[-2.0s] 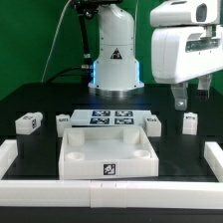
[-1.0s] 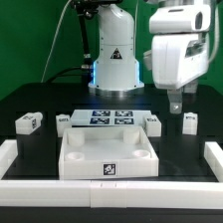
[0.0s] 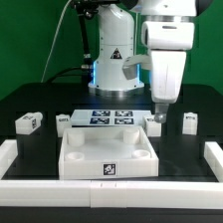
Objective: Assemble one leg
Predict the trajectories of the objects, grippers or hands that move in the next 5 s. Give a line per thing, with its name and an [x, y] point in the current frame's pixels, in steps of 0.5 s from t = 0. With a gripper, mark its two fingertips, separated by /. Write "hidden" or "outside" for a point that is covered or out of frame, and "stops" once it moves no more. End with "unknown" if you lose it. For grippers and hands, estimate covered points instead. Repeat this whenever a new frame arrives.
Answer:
white square tabletop: [108, 153] [108, 153] [108, 153] [108, 153] [108, 153] [109, 154] [115, 156] [156, 162] [168, 165] stops
gripper: [160, 120]/[157, 110] [124, 124]/[121, 113] [120, 130]/[116, 118] [111, 141]/[108, 127] [111, 140]/[109, 131] [110, 136]/[110, 134] [117, 136]/[116, 135] [152, 140]/[151, 139] [166, 146]/[166, 145] [168, 152]/[163, 140] [169, 153]/[163, 139]

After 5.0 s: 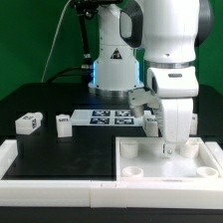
white table leg with tags: [190, 123] [190, 123] [190, 123] [190, 123] [190, 123] [190, 123] [190, 123] [190, 123] [190, 123] [190, 116] [190, 107]
gripper: [169, 153]/[163, 139] [168, 131]/[165, 119] [163, 115]/[167, 106] [155, 115]/[177, 110] [174, 114]/[204, 112] [173, 114]/[203, 113] [174, 112]/[204, 113] [173, 115]/[203, 116] [173, 121]/[202, 123] [179, 121]/[195, 122] [181, 121]/[193, 122]

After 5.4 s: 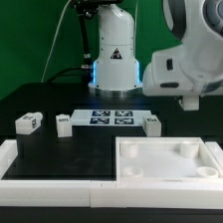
white table leg with tags: [189, 100] [191, 102] [198, 98] [203, 101] [209, 107] [211, 113] [208, 127] [209, 142] [210, 146] [211, 149] [211, 150]
gripper: [182, 96]/[195, 96] [186, 100]/[200, 100] [185, 95]/[201, 93] [195, 98]/[210, 96] [203, 105]/[220, 102] [201, 106]/[218, 104] [197, 123]/[216, 121] [198, 139]/[216, 137] [199, 145]/[217, 142] [200, 146]/[218, 144] [189, 147]/outside

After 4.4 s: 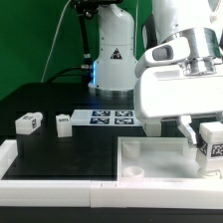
white table leg with tags: [211, 149] [211, 150] [211, 151] [211, 151] [211, 151] [211, 151] [211, 151] [211, 151] [209, 151] [208, 150] [207, 150]
gripper: [200, 146]/[218, 144] [190, 147]/outside [189, 143]/outside [192, 126]/outside [189, 134]/outside [189, 139]/outside [195, 139]/outside [201, 137]/[221, 134] [201, 133]/[221, 137] [205, 132]/[219, 139] [196, 129]/outside

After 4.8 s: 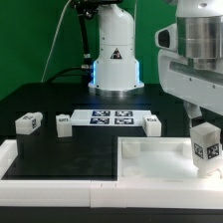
white table leg with tags: [207, 150] [207, 150] [207, 150] [208, 150] [210, 150] [212, 151] [211, 151] stops
gripper: [203, 131]/[221, 140] [189, 135]/outside [186, 140]/outside [193, 142]/[221, 136] [199, 139]/[220, 138] [206, 136]/[221, 143] [209, 135]/outside [195, 136]/outside [192, 140]/outside [198, 141]/outside [203, 139]/[221, 143]

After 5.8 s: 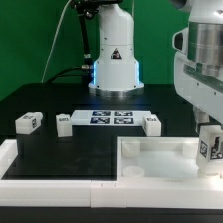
gripper: [205, 136]/[221, 148] [200, 135]/outside [196, 140]/outside [199, 142]/outside [203, 141]/outside [199, 141]/[213, 149] [199, 137]/outside [189, 141]/outside [190, 144]/outside [197, 144]/outside [200, 143]/[221, 146]

